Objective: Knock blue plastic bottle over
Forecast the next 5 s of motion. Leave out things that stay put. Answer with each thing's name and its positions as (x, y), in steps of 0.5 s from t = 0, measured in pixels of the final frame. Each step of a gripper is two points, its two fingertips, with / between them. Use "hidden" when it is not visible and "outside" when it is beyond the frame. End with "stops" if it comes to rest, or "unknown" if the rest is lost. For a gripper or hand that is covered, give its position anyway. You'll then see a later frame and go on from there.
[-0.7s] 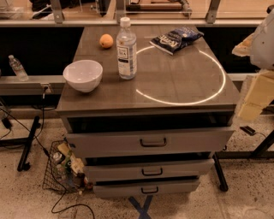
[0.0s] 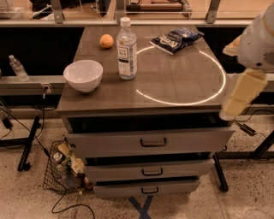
clear plastic tea bottle: (127, 51) (127, 51) (127, 51) (127, 51) (127, 51) (127, 51) (126, 49) (127, 46) (138, 39) (147, 37) (149, 48)
robot gripper: (225, 117)/(224, 51) (195, 99)/(199, 38) (167, 81)/(177, 27) (165, 81)/(177, 29) (152, 78)/(167, 33) (135, 74)/(151, 36) (125, 64)/(137, 39) (122, 55)/(129, 41) (133, 50)/(139, 36) (144, 49)/(148, 34) (147, 58)/(151, 43)

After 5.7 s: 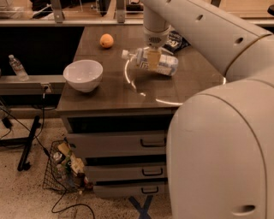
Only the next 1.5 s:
clear plastic tea bottle: (152, 62) (149, 63) (147, 64) (146, 65)
robot gripper: (152, 70)/(154, 54) (151, 72)/(153, 54) (152, 71)/(156, 46) (153, 68)/(160, 39)

